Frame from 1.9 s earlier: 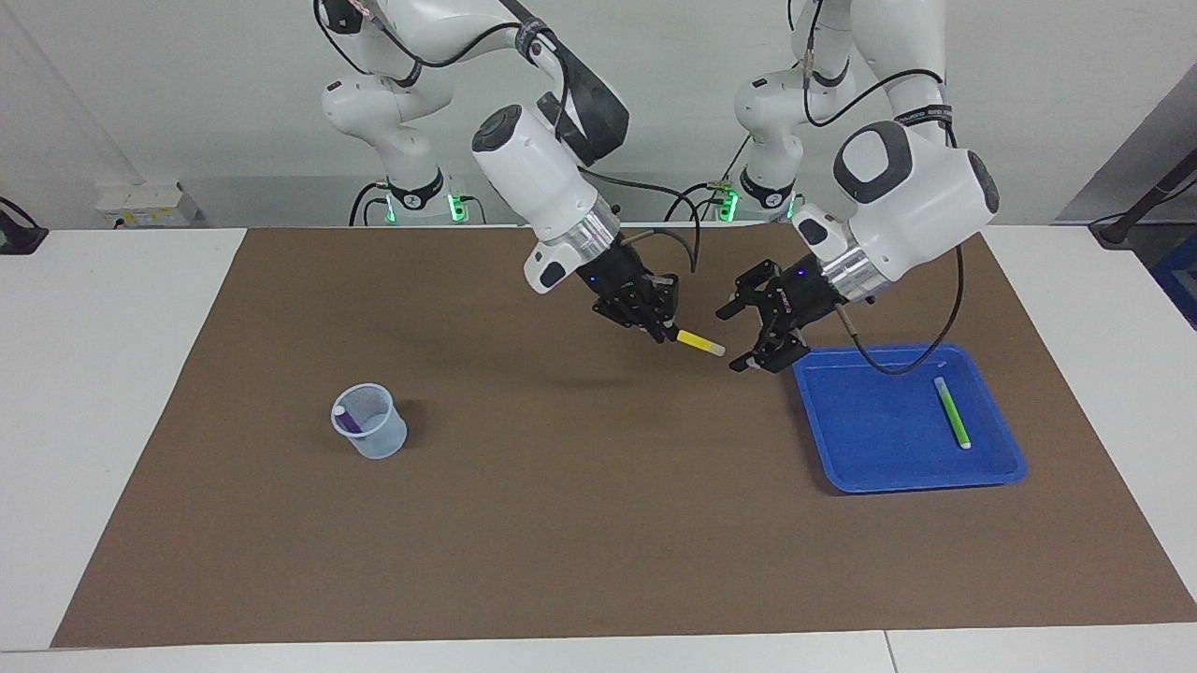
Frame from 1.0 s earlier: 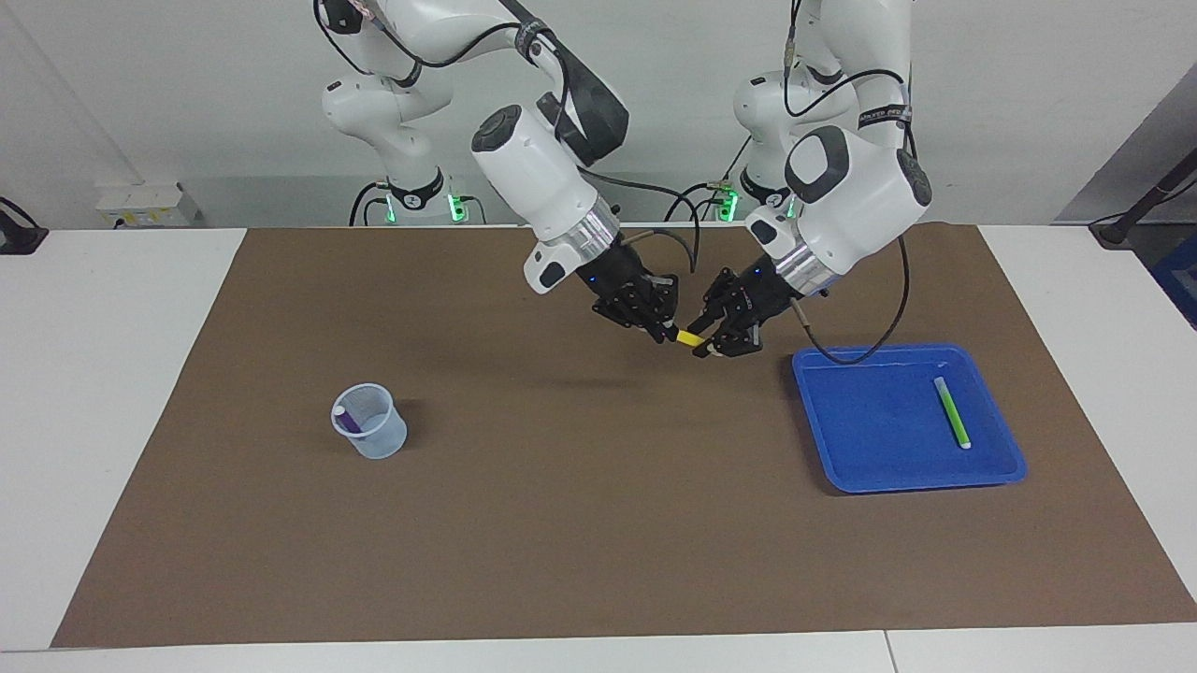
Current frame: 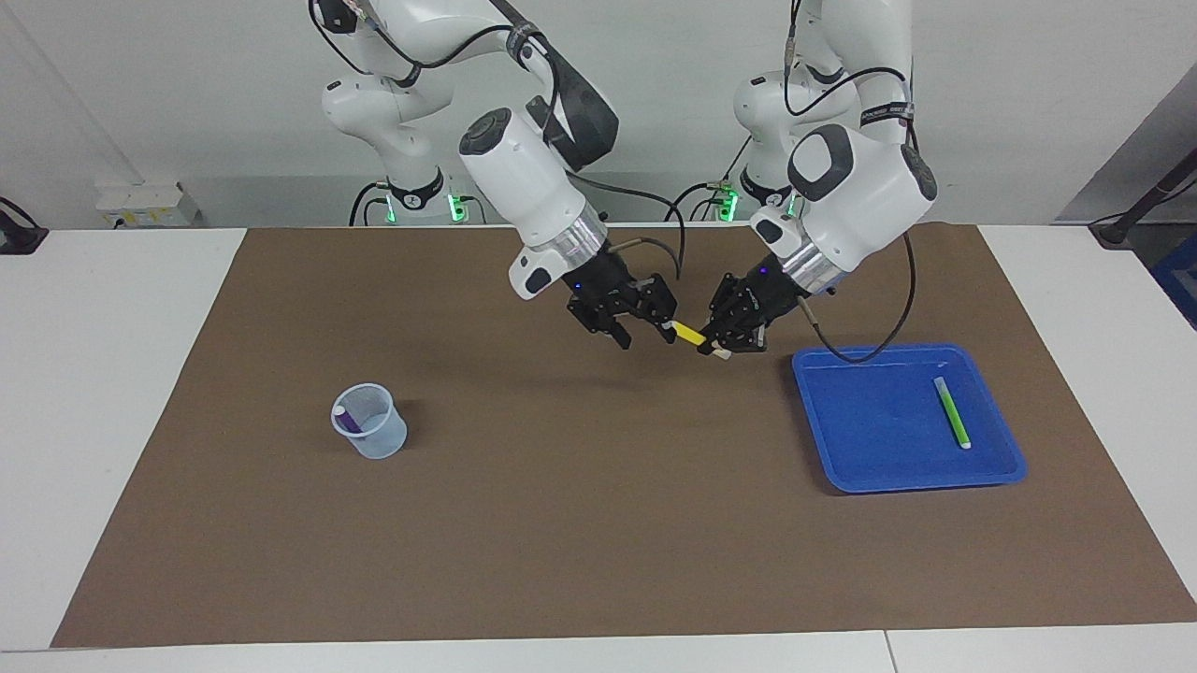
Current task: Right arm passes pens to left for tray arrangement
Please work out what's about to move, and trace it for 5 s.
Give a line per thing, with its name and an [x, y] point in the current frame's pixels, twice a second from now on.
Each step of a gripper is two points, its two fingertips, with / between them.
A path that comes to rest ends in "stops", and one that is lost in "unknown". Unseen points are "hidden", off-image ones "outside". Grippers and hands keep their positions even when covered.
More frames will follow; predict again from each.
yellow pen: [698, 340] [762, 344] [812, 336] [835, 328] [875, 332] [895, 357] [907, 378] [912, 404] stops
purple pen: [359, 430] [359, 430] [359, 430] [359, 430] [359, 430] [359, 430] [359, 430] [359, 430] [359, 430] [354, 429] [361, 405]
robot's left gripper: [701, 344]/[704, 353] [762, 346]/[768, 355] [809, 336]/[817, 344] [838, 322]/[848, 327] [863, 324]/[874, 326] [882, 349]/[891, 349] [896, 373]/[906, 373] [901, 397]/[910, 396] [905, 406]/[914, 405] stops
robot's right gripper: [632, 345]/[671, 340] [513, 351]/[568, 337] [371, 378]/[433, 360] [309, 404]/[368, 384] [321, 423]/[363, 406] [326, 423]/[358, 410] [326, 423]/[358, 410] [325, 422]/[357, 410] [334, 420]/[349, 414] [330, 413]/[341, 408] [328, 385]/[340, 380]

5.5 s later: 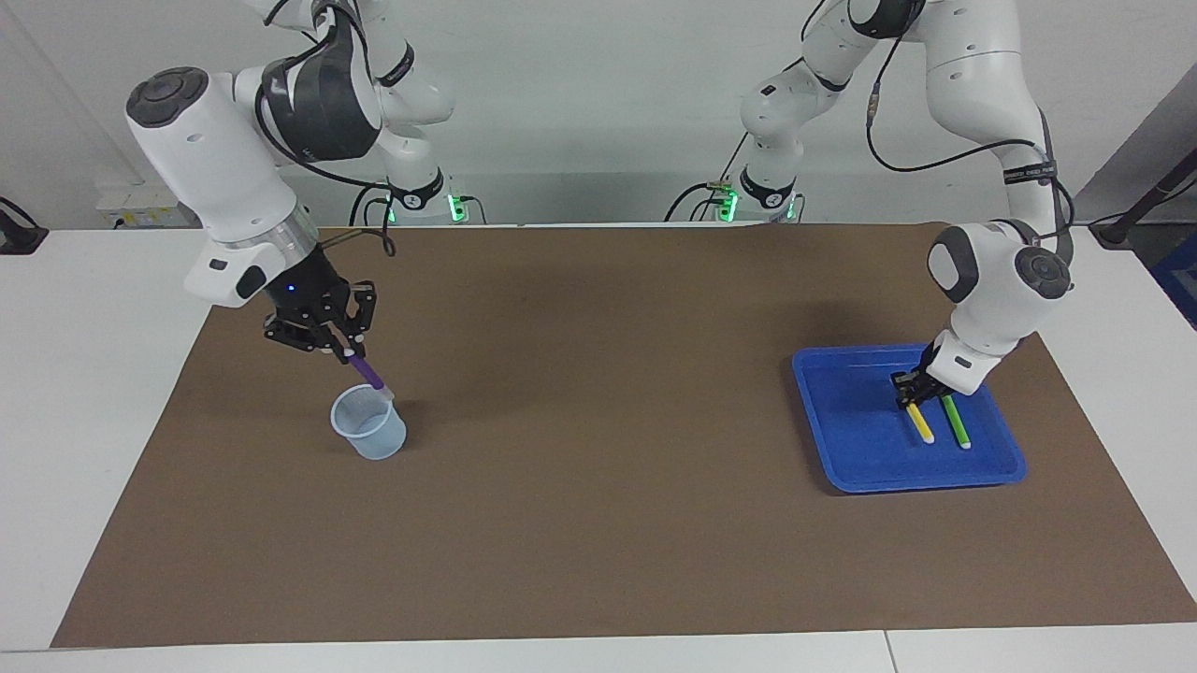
purple pen: [370, 376] [426, 364] [517, 345] [584, 328] [628, 326] [653, 336] [676, 350] [694, 352] [707, 358] stops
robot's left gripper: [904, 406]/[913, 406] [901, 406]/[911, 405] [895, 408]/[924, 405] [908, 413]/[941, 409] [897, 414]/[942, 413] [881, 400]/[923, 405] [855, 384]/[901, 411] [809, 369]/[846, 413] [783, 358]/[804, 405] [735, 356]/[746, 399] [711, 350]/[717, 387]
robot's right gripper: [350, 358]/[362, 354] [425, 341]/[437, 338] [496, 326]/[507, 324] [570, 304]/[579, 303] [600, 302]/[609, 302] [627, 323]/[636, 323] [655, 334]/[664, 334] [672, 333]/[681, 332] [684, 344]/[693, 343] stops

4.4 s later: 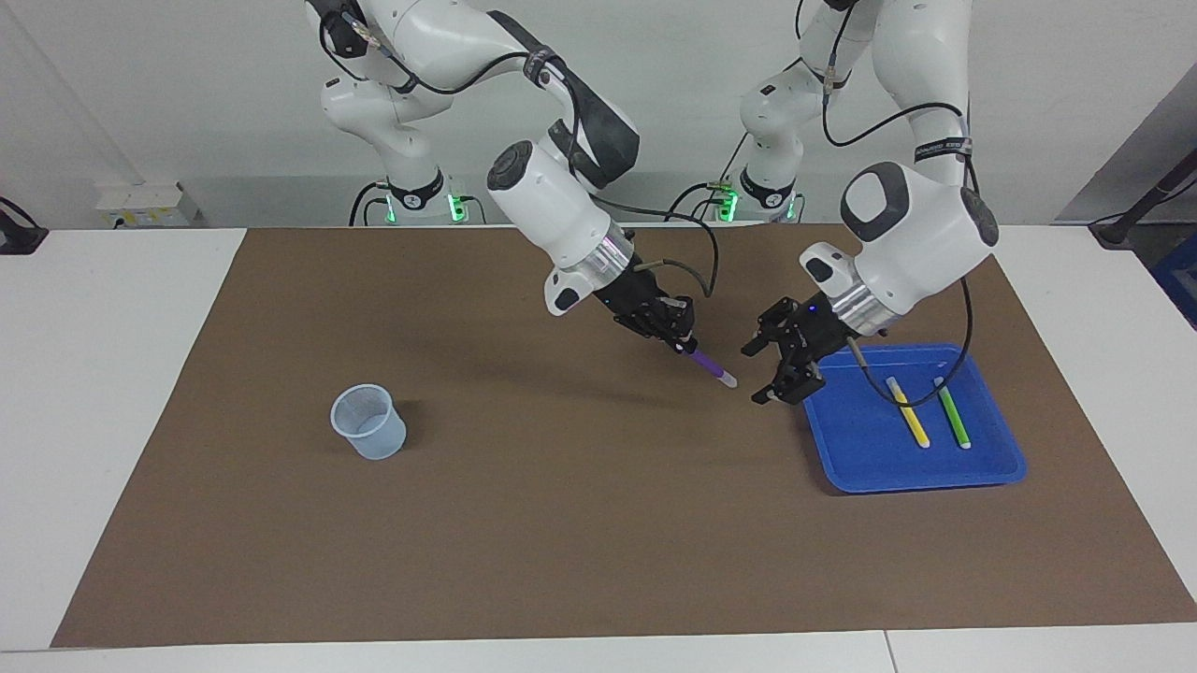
purple pen: [707, 365] [707, 365] [707, 365] [709, 365] [709, 365] [713, 365] [743, 373] [828, 356] [859, 345] [855, 343] [866, 352]
robot's left gripper: [749, 357]/[761, 401] [710, 349]/[716, 388] [709, 357]/[712, 383] [709, 369]/[710, 378] [708, 369]/[709, 377] [713, 370]/[714, 379] [771, 379]/[776, 388] [813, 361]/[820, 369] [854, 340]/[864, 345] [842, 334]/[852, 335] [857, 349]/[866, 349]
robot's right gripper: [684, 350]/[693, 350] [684, 351]/[692, 351] [684, 351]/[692, 351] [685, 349]/[694, 349] [680, 350]/[696, 350] [618, 354]/[667, 354] [477, 334]/[531, 324] [356, 330]/[414, 318] [316, 299]/[379, 292] [295, 300]/[360, 292] [302, 300]/[367, 291]

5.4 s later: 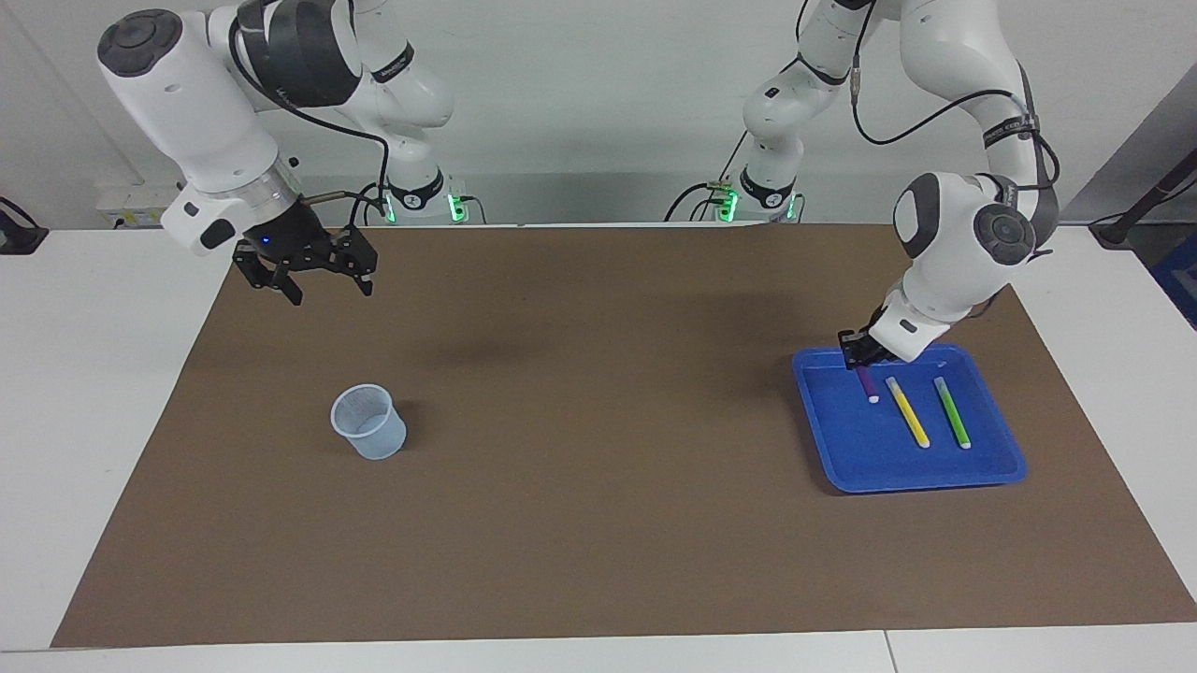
purple pen: [862, 374] [864, 403] [857, 409] [849, 411] stops
robot's left gripper: [851, 371]/[861, 371] [849, 397]/[858, 397] [847, 405]/[856, 404] [839, 408]/[848, 407] [837, 408]/[846, 407] [833, 414]/[879, 407] [849, 415]/[899, 407] [852, 402]/[907, 394] [853, 396]/[909, 388] [853, 381]/[908, 373] [884, 327]/[943, 317]
robot's right gripper: [302, 300]/[367, 291] [302, 300]/[367, 291] [302, 300]/[367, 291] [302, 300]/[367, 291] [302, 300]/[367, 291] [302, 300]/[367, 291] [302, 300]/[367, 291] [294, 295]/[360, 288] [297, 293]/[363, 285] [296, 291]/[363, 283] [288, 259]/[356, 253]

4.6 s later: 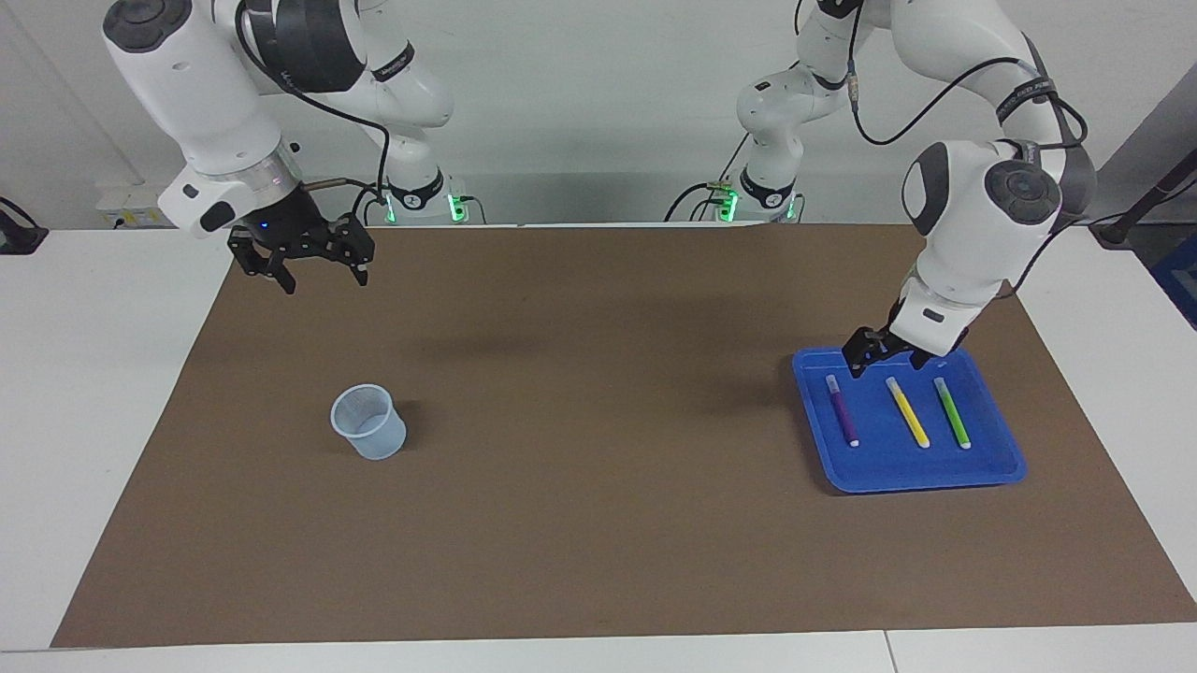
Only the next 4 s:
robot's left gripper: [859, 373]/[915, 364] [890, 304]/[949, 294] [911, 253]/[973, 246] [908, 246]/[973, 245] [912, 254]/[979, 254] [925, 255]/[990, 251] stops
robot's right gripper: [295, 288]/[362, 281] [285, 257]/[354, 251] stops

